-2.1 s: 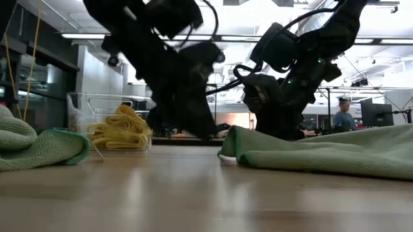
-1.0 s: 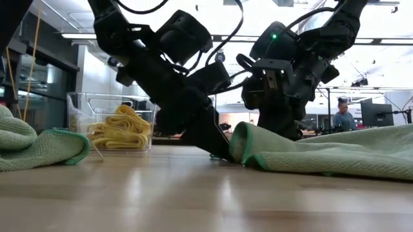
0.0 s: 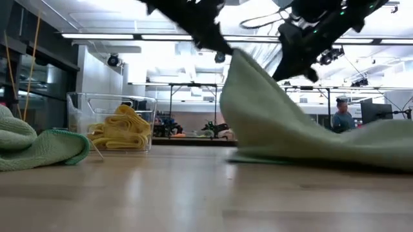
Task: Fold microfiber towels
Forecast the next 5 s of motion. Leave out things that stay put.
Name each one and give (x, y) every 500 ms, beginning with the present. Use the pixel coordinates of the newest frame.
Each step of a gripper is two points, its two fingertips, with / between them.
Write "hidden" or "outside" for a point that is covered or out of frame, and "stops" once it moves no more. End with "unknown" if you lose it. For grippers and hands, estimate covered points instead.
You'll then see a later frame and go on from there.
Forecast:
green microfiber towel: (300, 129) (262, 134) (238, 139) (240, 140) (239, 138) (235, 131) (238, 116) (247, 98) (260, 85) (290, 98) (312, 103)
robot's left gripper: (234, 55)/(234, 55) (236, 24)/(236, 24) (195, 132)/(195, 132) (195, 143)/(195, 143) (197, 142)/(197, 142) (190, 136)/(190, 136) (202, 54)/(202, 54) (206, 18)/(206, 18) (198, 24)/(199, 24) (197, 29)/(199, 28) (213, 49)/(215, 47)
robot's right gripper: (270, 82)/(270, 82) (293, 78)/(293, 78) (276, 92)/(276, 93) (233, 94)/(232, 100) (230, 107)/(225, 110) (235, 101)/(234, 101) (263, 45)/(263, 45) (295, 17)/(295, 17) (307, 16)/(307, 16) (305, 21)/(305, 21) (302, 18)/(302, 18)

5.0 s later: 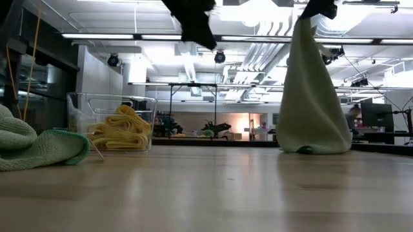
green microfiber towel: (312, 103) (326, 97) (361, 119) (368, 151) (371, 151) (368, 155) (355, 155) (329, 152) (316, 142) (316, 154) (316, 155)
robot's left gripper: (213, 49)/(215, 47) (244, 97)/(246, 91) (261, 98)/(263, 92) (298, 92)/(305, 84) (312, 117)/(323, 110) (313, 130)/(325, 125) (292, 156)/(293, 156) (249, 158)/(250, 158) (244, 135)/(246, 135) (244, 102)/(249, 94) (250, 130)/(261, 123)
robot's right gripper: (302, 18)/(302, 18) (339, 8)/(339, 8) outside outside outside outside outside outside outside outside outside

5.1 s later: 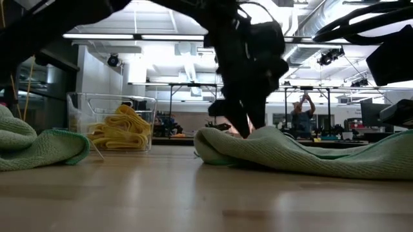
green microfiber towel: (316, 155) (316, 155) (317, 154) (313, 143) (291, 118) (255, 97) (247, 86) (244, 81) (247, 86) (249, 88) (312, 105)
robot's left gripper: (248, 138)/(260, 132) (245, 152)/(256, 149) (250, 153)/(254, 152) (256, 113)/(257, 113) (233, 51)/(233, 51) (209, 33)/(209, 33) (196, 35)/(196, 35) (190, 10)/(190, 10) (191, 23)/(191, 23) (186, 29)/(186, 29) (179, 33)/(179, 33)
robot's right gripper: outside outside outside outside (337, 70)/(337, 70) (304, 49)/(304, 49) (295, 42)/(295, 42) (295, 28)/(295, 28) (300, 33)/(300, 33) stops

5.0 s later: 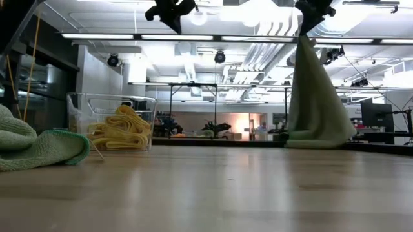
green microfiber towel: (316, 106) (308, 104) (302, 103) (293, 101) (279, 101) (273, 101) (267, 98) (258, 93) (251, 90) (248, 89) (246, 90)
robot's left gripper: (180, 33)/(180, 33) (214, 7)/(214, 7) (224, 11)/(225, 11) (236, 10)/(241, 3) (243, 53)/(255, 48) (237, 86)/(251, 80) (242, 106)/(257, 105) (228, 108)/(244, 110) (228, 110)/(244, 109) (221, 101)/(237, 101) (213, 112)/(227, 112)
robot's right gripper: (301, 35)/(301, 35) (288, 30)/(288, 30) (283, 22)/(283, 22) (276, 18)/(276, 18) (265, 18)/(265, 18) (260, 20)/(260, 20) (249, 11)/(249, 11) (240, 2)/(240, 2) outside stops

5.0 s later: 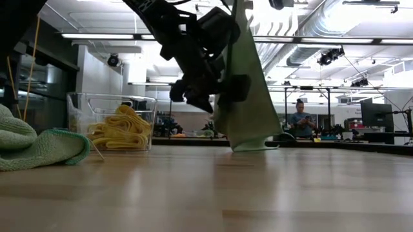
green microfiber towel: (246, 90) (247, 92) (248, 92) (255, 100) (260, 103) (253, 103) (238, 104) (230, 104) (223, 104) (216, 104) (216, 104)
robot's left gripper: (213, 112)/(227, 112) (208, 126)/(218, 126) (212, 131)/(213, 131) (210, 68)/(210, 68) (206, 61)/(207, 61) (248, 82)/(259, 75) (216, 85)/(229, 88) (190, 84)/(204, 87) (189, 75)/(202, 74) (191, 103)/(206, 98) (195, 114)/(208, 109)
robot's right gripper: outside outside outside (259, 13)/(259, 13) (264, 19)/(264, 19) (256, 18)/(256, 18) (216, 13)/(216, 13) (210, 11)/(210, 11) (216, 20)/(216, 20) stops

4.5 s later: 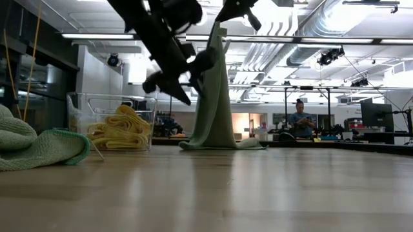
green microfiber towel: (216, 104) (216, 104) (216, 104) (214, 104) (214, 104) (214, 104) (217, 104) (241, 94) (247, 90) (249, 89) (260, 91)
robot's left gripper: (191, 103)/(206, 98) (195, 114)/(208, 109) (189, 124)/(202, 123) (180, 128)/(192, 128) (181, 138)/(194, 137) (187, 136)/(190, 136) (194, 109)/(194, 109) (209, 42)/(209, 42) (198, 19)/(198, 19) (204, 32)/(204, 32) (206, 54)/(206, 54)
robot's right gripper: (216, 20)/(216, 20) (216, 20)/(216, 20) (217, 21)/(217, 21) (216, 21)/(216, 21) (216, 20)/(216, 20) (216, 20)/(216, 20) (229, 21)/(229, 21) (277, 26)/(277, 26) (292, 35)/(292, 35) (298, 34)/(298, 34) (304, 25)/(304, 25)

